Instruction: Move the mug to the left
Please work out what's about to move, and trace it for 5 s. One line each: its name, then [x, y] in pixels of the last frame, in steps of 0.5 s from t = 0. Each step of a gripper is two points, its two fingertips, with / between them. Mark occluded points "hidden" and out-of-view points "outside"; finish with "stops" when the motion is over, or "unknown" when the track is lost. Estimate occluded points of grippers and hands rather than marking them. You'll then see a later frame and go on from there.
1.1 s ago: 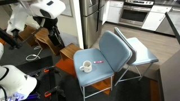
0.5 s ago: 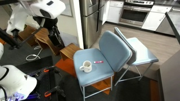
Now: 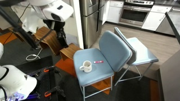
white mug: [87, 67] [87, 67] [87, 67] [87, 67] [87, 67] [87, 66] [88, 65] [88, 63] [86, 57] [89, 55] [89, 55]
gripper: [67, 47]/[64, 36] [83, 56]/[81, 47] [88, 59]/[87, 51] [89, 66]/[88, 58] [87, 70]/[86, 62] [87, 71]/[87, 66] [89, 69]/[89, 68] [88, 65]/[88, 64] [87, 59]/[86, 58] [91, 56]/[91, 56] [90, 56]/[90, 55]

